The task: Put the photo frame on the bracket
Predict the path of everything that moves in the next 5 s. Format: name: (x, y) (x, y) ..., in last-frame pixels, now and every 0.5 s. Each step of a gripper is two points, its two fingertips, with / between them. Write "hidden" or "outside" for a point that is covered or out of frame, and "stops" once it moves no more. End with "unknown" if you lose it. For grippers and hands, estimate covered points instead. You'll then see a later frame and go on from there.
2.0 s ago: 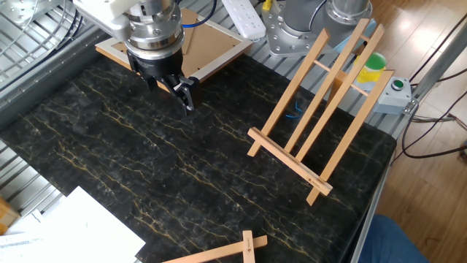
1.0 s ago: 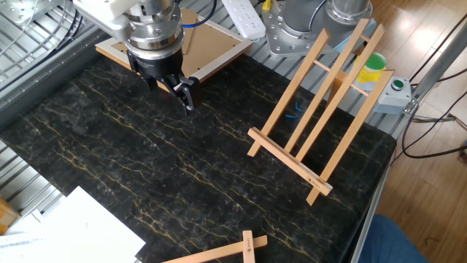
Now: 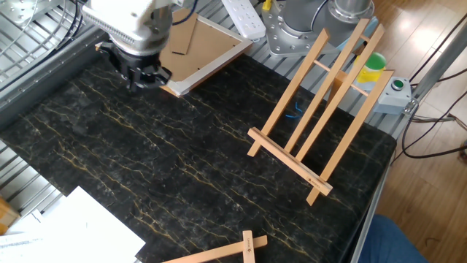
gripper: (134, 84)/(134, 84) (126, 89)/(126, 88) (126, 94)/(125, 94) (132, 89)/(132, 89) (154, 84)/(153, 84) (161, 79)/(160, 80) (167, 83)/(167, 84) (193, 85)/(192, 85) (218, 93)/(218, 93) (223, 93)/(223, 93) (194, 88)/(193, 89)

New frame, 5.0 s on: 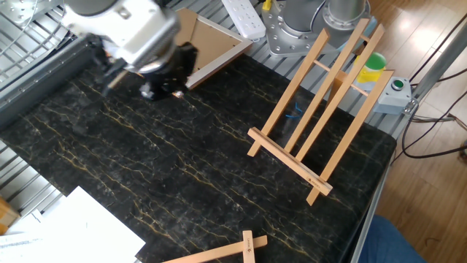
gripper: (190, 88)/(189, 88) (176, 85)/(176, 86) (169, 86)/(168, 87) (171, 92)/(170, 92) (160, 90)/(157, 93) (139, 79)/(131, 88) (139, 77)/(125, 92) (137, 83)/(137, 84) (135, 79)/(134, 80) (144, 79)/(144, 80) (138, 73)/(138, 74)

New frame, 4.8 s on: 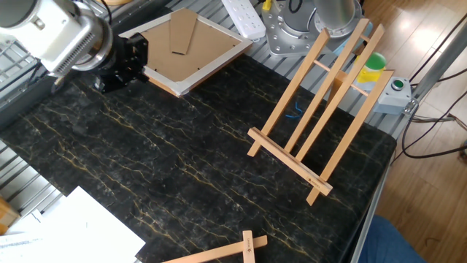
gripper: (146, 76)/(145, 76) (130, 69)/(124, 77) (132, 69)/(121, 84) (127, 72)/(117, 88) (129, 70)/(120, 86) (135, 68)/(127, 84) (138, 66)/(130, 82) (140, 66)/(132, 81) (142, 63)/(135, 79) (145, 59)/(138, 74) (138, 59)/(131, 74)

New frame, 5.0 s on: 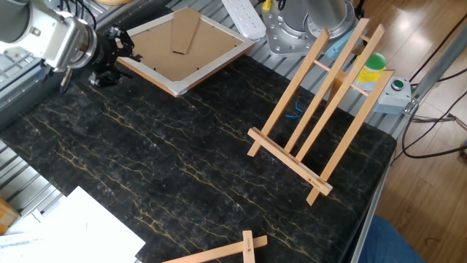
gripper: (138, 59)/(131, 74) (136, 61)/(130, 76) (139, 62)/(133, 76) (142, 63)/(136, 76) (144, 63)/(139, 76) (145, 63)/(140, 77) (143, 65)/(137, 78) (145, 62)/(139, 76) (147, 63)/(141, 77) (149, 65)/(142, 80) (152, 66)/(146, 80)

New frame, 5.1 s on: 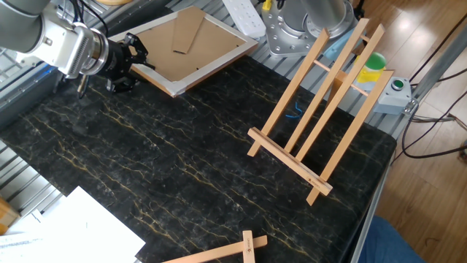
wooden photo frame: (181, 46) (182, 45) (182, 43) (183, 42) (184, 40) (185, 39) (185, 37) (181, 37) (179, 38) (178, 43) (186, 51)
gripper: (152, 66)/(146, 80) (155, 60)/(149, 75) (157, 53)/(151, 68) (164, 49)/(157, 63) (169, 46)/(163, 60) (172, 43)/(167, 54) (170, 44)/(167, 49) (164, 44)/(164, 44) (168, 35)/(167, 36) (167, 29)/(166, 30) (168, 24)/(168, 24)

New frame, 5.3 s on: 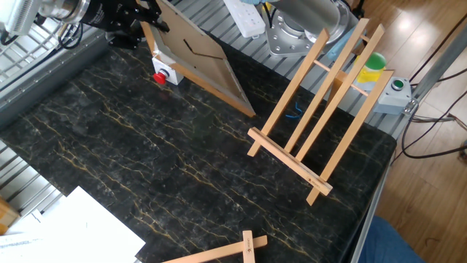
wooden photo frame: (192, 56) (190, 53) (187, 50) (186, 51) (185, 54) (185, 56) (179, 64) (176, 73) (173, 79) (170, 85) (169, 87)
gripper: (172, 21)/(172, 22) (171, 17)/(170, 17) (171, 12)/(170, 12) (173, 9)/(172, 9) (173, 9)/(172, 10) (171, 14)/(170, 14) (163, 21)/(162, 21) (164, 25)/(163, 25) (167, 31)/(166, 31) (158, 35)/(157, 35) (156, 39)/(155, 39)

